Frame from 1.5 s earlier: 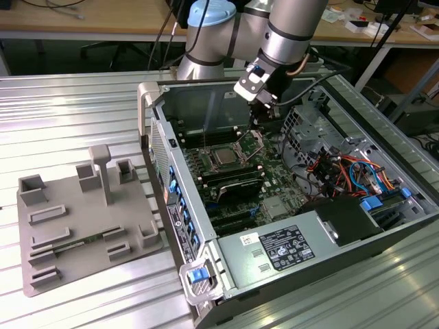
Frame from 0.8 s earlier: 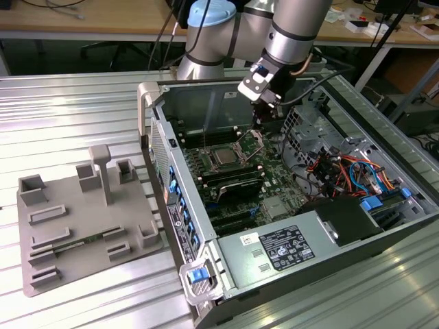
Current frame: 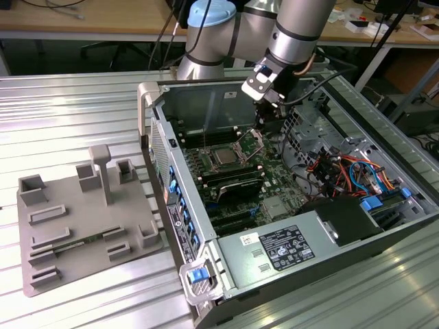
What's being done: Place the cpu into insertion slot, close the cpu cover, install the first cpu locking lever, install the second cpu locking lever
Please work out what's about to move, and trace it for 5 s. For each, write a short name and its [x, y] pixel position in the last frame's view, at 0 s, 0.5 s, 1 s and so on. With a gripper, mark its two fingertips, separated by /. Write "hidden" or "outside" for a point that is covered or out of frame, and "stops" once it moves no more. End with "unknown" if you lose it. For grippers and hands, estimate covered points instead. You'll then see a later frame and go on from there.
gripper: [260, 124]/[259, 124] [265, 123]/[265, 123] [266, 123]/[266, 123] [268, 123]/[268, 123] [269, 124]/[269, 123] [275, 123]/[275, 123] [274, 125]/[274, 125] [273, 126]/[272, 126] [272, 126]/[272, 126] [269, 127]/[269, 127] [266, 128]/[266, 128]

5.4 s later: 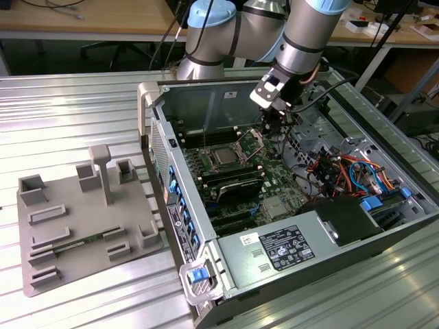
gripper: [266, 129]/[265, 129] [265, 129]/[265, 129] [265, 129]/[265, 129] [265, 129]/[265, 129] [265, 129]/[265, 129] [264, 129]/[264, 128] [263, 126]/[263, 125] [255, 128]/[255, 128] [248, 132]/[248, 131] [241, 134]/[240, 134] [240, 134]/[240, 134]

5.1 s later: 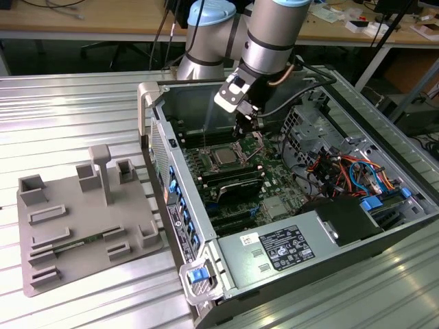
gripper: [240, 134]/[240, 134] [240, 134]/[240, 134] [240, 134]/[240, 134] [245, 133]/[245, 132] [254, 131]/[254, 130] [265, 129]/[264, 129] [268, 129]/[267, 129] [268, 129]/[268, 129] [266, 132]/[266, 131] [260, 133]/[259, 133] [253, 133]/[253, 133]

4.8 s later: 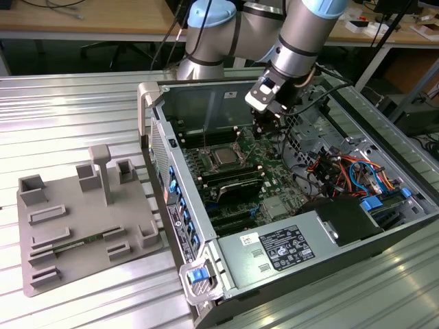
metal CPU socket cover: [246, 143] [240, 144] [236, 145] [233, 146] [231, 148] [227, 151] [226, 154] stops
gripper: [256, 133]/[256, 132] [247, 134]/[247, 134] [243, 136]/[243, 135] [237, 139]/[237, 139] [228, 143]/[228, 142] [225, 146]/[225, 146] [223, 150]/[223, 150] [222, 151]/[222, 151] [222, 152]/[222, 152] [224, 149]/[224, 149] [228, 146]/[228, 146]

